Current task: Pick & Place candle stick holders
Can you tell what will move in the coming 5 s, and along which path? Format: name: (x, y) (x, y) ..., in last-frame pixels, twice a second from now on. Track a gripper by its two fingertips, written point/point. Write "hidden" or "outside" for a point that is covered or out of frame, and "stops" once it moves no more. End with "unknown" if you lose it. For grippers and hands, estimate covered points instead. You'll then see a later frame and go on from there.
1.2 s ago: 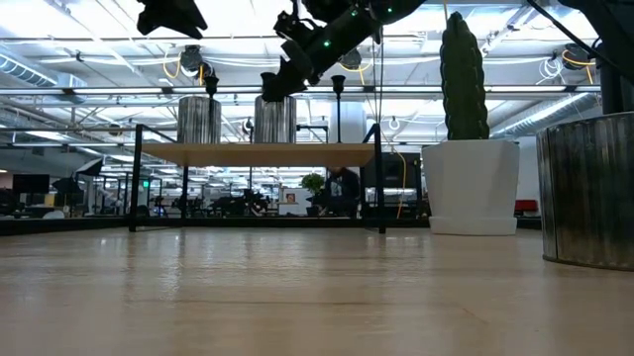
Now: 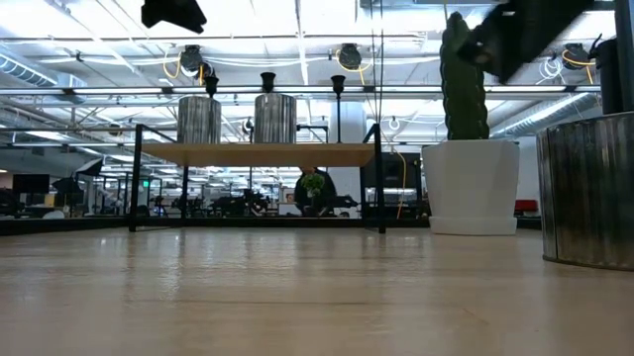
corrugated metal candle holder: (596, 191) (596, 191) (592, 191) (444, 109) (354, 70) (351, 98) (348, 120) stops
robot's left gripper: (203, 32)/(205, 24) (202, 35)/(206, 28) (201, 37)/(206, 30) (202, 36)/(207, 29) (203, 35)/(207, 29) (204, 35)/(208, 29) (204, 35)/(208, 29) (204, 35)/(208, 29) (195, 28)/(198, 23) (163, 51)/(164, 45) (153, 63)/(153, 56)
robot's right gripper: (525, 63)/(502, 82) outside outside/(628, 147) (535, 83)/(534, 84) (336, 4)/(336, 4) (329, 84)/(329, 84) (342, 98)/(342, 98) (339, 96)/(340, 97) (346, 55)/(346, 57) (396, 22)/(393, 29) (449, 28)/(443, 36)

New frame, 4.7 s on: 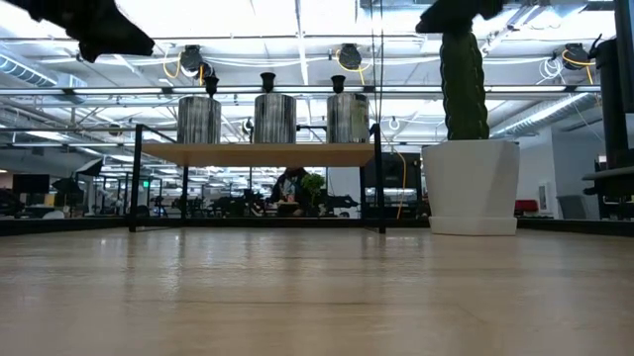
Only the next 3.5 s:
robot's left gripper: (156, 54)/(156, 48) (158, 68)/(157, 61) (170, 88)/(169, 82) (170, 94)/(168, 88) stops
robot's right gripper: (418, 19)/(414, 26) (462, 27)/(455, 35) (482, 56)/(475, 62) (489, 69)/(482, 75) (490, 83)/(482, 88) stops

